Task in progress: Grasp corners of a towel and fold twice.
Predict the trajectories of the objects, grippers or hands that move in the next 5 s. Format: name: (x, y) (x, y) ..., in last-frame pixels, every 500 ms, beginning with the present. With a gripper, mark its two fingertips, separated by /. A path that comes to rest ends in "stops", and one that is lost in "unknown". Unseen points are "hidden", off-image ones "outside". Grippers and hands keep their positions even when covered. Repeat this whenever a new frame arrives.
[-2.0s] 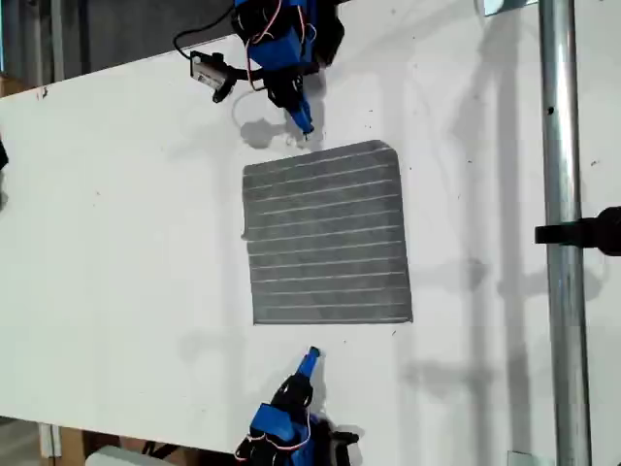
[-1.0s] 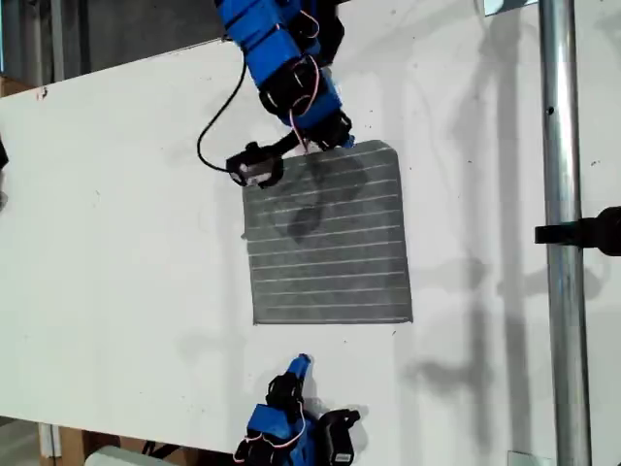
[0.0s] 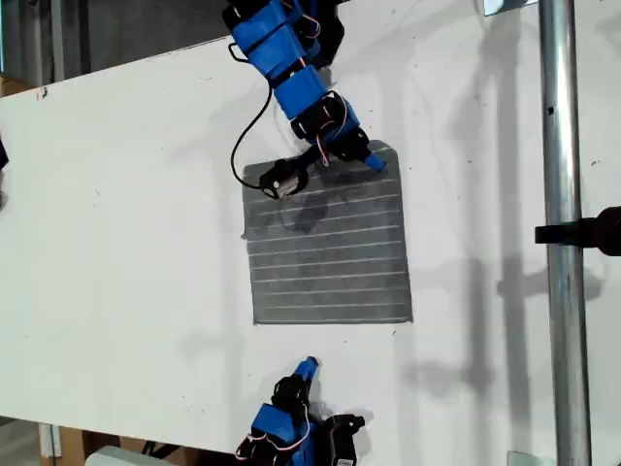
gray striped towel: (326, 237) (326, 237) (326, 237) (326, 237) (326, 237) (326, 237) (322, 238) (319, 244) (315, 243) (285, 240) (282, 239)
robot's left gripper: (313, 355)/(313, 355) (313, 355)/(313, 356) (312, 364)/(312, 364) (347, 325)/(345, 327) (367, 314)/(341, 334) (388, 307)/(368, 324) (394, 304)/(393, 305) (386, 315)/(385, 316) (333, 314)/(332, 315) (273, 308)/(272, 309) (280, 310)/(279, 311)
robot's right gripper: (351, 140)/(371, 162) (362, 141)/(374, 153) (363, 147)/(363, 147) (362, 148)/(363, 148) (362, 149)/(362, 149) (362, 149)/(362, 149) (359, 148)/(359, 149) (374, 148)/(374, 148) (314, 159)/(314, 160) (247, 171)/(247, 171) (263, 164)/(263, 164)

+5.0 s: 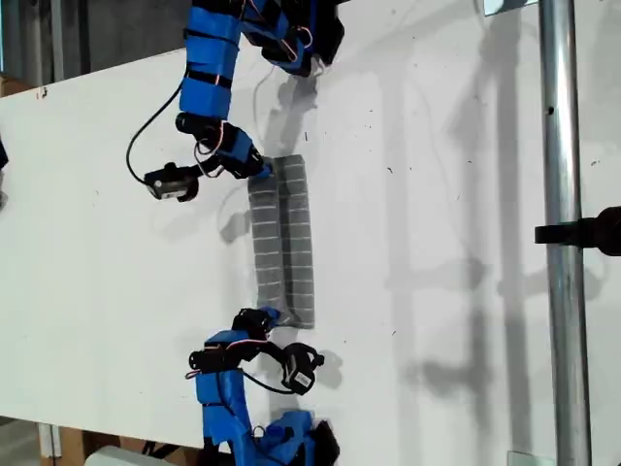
gray striped towel: (282, 239) (292, 242) (303, 242) (303, 241) (303, 241) (300, 230) (298, 218) (295, 206) stops
robot's left gripper: (280, 310)/(279, 311) (310, 317)/(308, 323) (305, 346)/(297, 369) (325, 355)/(323, 365) (326, 357)/(325, 367) (327, 357)/(325, 367) (327, 357)/(326, 367) (327, 357)/(326, 367) (327, 357)/(326, 367) (326, 357)/(325, 367) (329, 359)/(321, 362)
robot's right gripper: (263, 164)/(263, 164) (291, 150)/(293, 153) (293, 117)/(304, 140) (290, 112)/(295, 139) (284, 135)/(285, 170) (285, 167)/(286, 170) (283, 101)/(283, 102) (279, 186)/(279, 187) (276, 228)/(278, 248) (267, 156)/(267, 159) (296, 113)/(294, 119)

